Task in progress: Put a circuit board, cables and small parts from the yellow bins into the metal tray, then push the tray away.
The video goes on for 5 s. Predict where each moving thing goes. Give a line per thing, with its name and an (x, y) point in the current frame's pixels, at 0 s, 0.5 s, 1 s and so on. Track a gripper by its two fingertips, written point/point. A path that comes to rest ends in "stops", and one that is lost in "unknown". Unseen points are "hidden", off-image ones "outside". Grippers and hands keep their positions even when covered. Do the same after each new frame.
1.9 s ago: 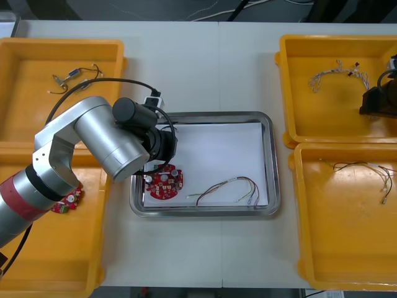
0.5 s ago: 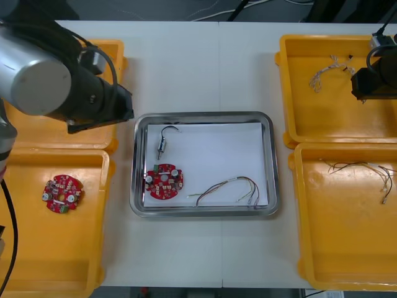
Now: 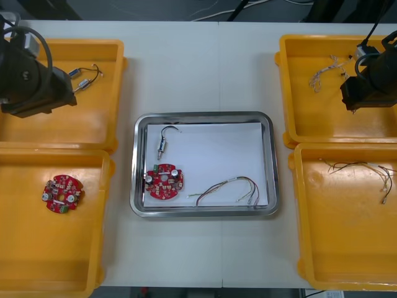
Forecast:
white twisted cable bundle: (328, 70) (328, 71) (328, 71) (328, 71) (328, 71) (328, 71) (328, 71) (328, 71) (329, 73) (330, 77) (332, 80)
white twisted cable bundle: (350, 86) (344, 94) (339, 103) (339, 103) (339, 103) (339, 103) (339, 104) (339, 104) (349, 97) (360, 88) (372, 79)
left gripper: (69, 87)/(76, 104) (37, 82)/(43, 97) (30, 68)/(38, 80) (37, 62)/(45, 72) (43, 56)/(52, 64) (53, 72)/(63, 69) (55, 83)/(68, 78) (55, 85)/(67, 80) (54, 85)/(64, 81) (54, 85)/(62, 82) (53, 85)/(59, 83)
right gripper: (345, 100)/(349, 95) (342, 111)/(342, 93) (343, 108)/(348, 88) (337, 108)/(347, 95) (332, 108)/(346, 102) (330, 109)/(347, 107) (335, 108)/(343, 106) (336, 107)/(342, 106) (347, 98)/(351, 95) (360, 87)/(362, 82) (373, 76)/(373, 68)

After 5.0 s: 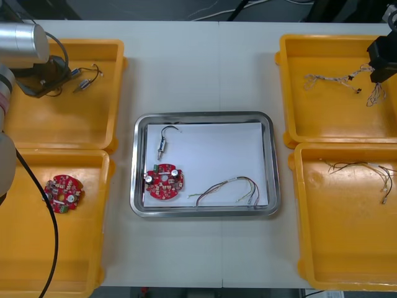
small metal solenoid with black wire: (56, 86) (51, 82) (34, 90) (24, 95) (27, 95) (29, 102) (30, 107) (29, 109) stops
white twisted cable bundle: (332, 80) (350, 78) (357, 67) (360, 62) (357, 73) (345, 87) (335, 98) (333, 101) stops
white twisted cable bundle: (372, 79) (388, 55) (392, 42) (394, 37) (391, 48) (382, 69) (374, 90) (371, 111) (370, 115) stops
left gripper: (53, 85)/(59, 83) (49, 81)/(55, 80) (34, 87)/(39, 89) (26, 89)/(30, 95) (30, 87)/(33, 96) (32, 95)/(34, 103) (33, 101)/(35, 108) (32, 103)/(34, 110) stops
right gripper: (373, 76)/(373, 68) outside outside outside outside outside (395, 76)/(396, 61) (384, 70)/(394, 46) (376, 71)/(387, 46) (374, 78)/(384, 56) (373, 91)/(383, 70)

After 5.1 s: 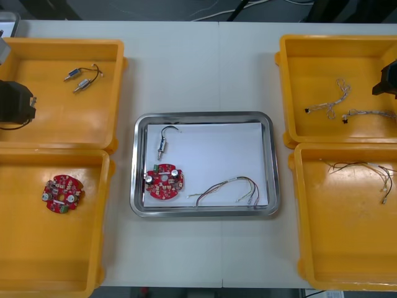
white twisted cable bundle: (333, 101) (333, 101) (333, 101) (333, 101) (333, 101) (333, 101) (333, 102) (333, 102) (333, 103) (337, 99) (348, 88)
right gripper: (373, 93)/(383, 73) (359, 96)/(370, 83) (345, 98)/(357, 94) (333, 100)/(347, 104) (331, 95)/(350, 107) (331, 93)/(350, 106) (331, 94)/(348, 105) (332, 97)/(344, 105) (333, 100)/(340, 104) (338, 97)/(341, 98) (348, 84)/(349, 83)

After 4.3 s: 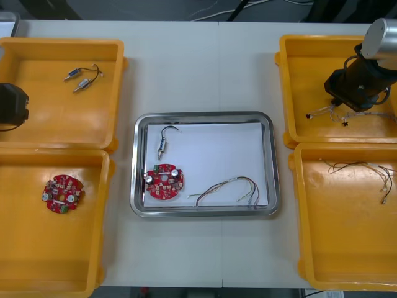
white twisted cable bundle: (333, 104) (344, 93) (354, 81) (359, 70) (323, 74) (283, 98) (258, 119) (239, 136) (231, 148) stops
right gripper: (334, 102)/(337, 104) (344, 89)/(346, 89) (354, 77)/(354, 73) (359, 65)/(358, 59) (326, 74)/(325, 68) (285, 98)/(286, 92) (258, 119)/(259, 114) (237, 137)/(238, 132) (228, 148)/(229, 143) (227, 151)/(229, 144) (227, 152)/(230, 141)

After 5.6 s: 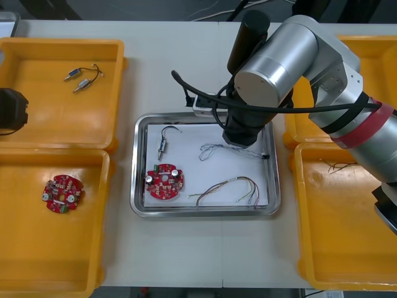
small metal solenoid with black wire: (20, 116) (24, 116) (48, 125) (84, 132) (121, 128) (148, 127) (169, 126) (178, 132) (181, 136) hidden hidden
left gripper: (25, 110)/(26, 117) (28, 110)/(29, 117) (54, 120)/(54, 127) (91, 128)/(91, 135) (128, 125)/(130, 131) (153, 124)/(158, 128) (172, 123)/(178, 127) (181, 129)/(186, 132) (183, 133)/(188, 136) (183, 137)/(189, 140) (180, 142)/(187, 145)
right gripper: (234, 143)/(237, 131) (258, 122)/(257, 107) (275, 91)/(276, 70) (312, 84)/(317, 59) (352, 91)/(361, 66) (374, 99)/(384, 74) (379, 104)/(390, 77) (385, 110)/(396, 83) (383, 110)/(395, 84) (381, 122)/(393, 96) (381, 144)/(391, 121)

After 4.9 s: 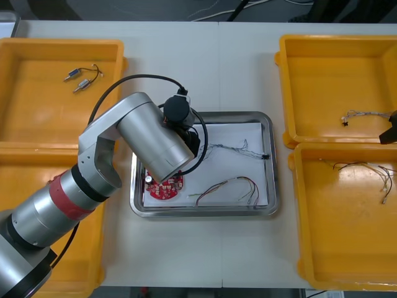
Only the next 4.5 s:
left gripper: (181, 142)/(187, 145) (178, 144)/(188, 147) (175, 144)/(187, 148) (164, 138)/(175, 144) (153, 133)/(162, 139) (136, 128)/(144, 136) (94, 122)/(101, 136) (52, 117)/(58, 136) (34, 114)/(40, 136) (33, 113)/(39, 135)
right gripper: (381, 142)/(390, 119) (382, 152)/(392, 129) (382, 160)/(393, 137) (382, 160)/(393, 136) (381, 159)/(393, 136) (377, 160)/(388, 137) (356, 166)/(365, 144) (335, 171)/(341, 151) (302, 179)/(304, 160) (260, 188)/(259, 171)

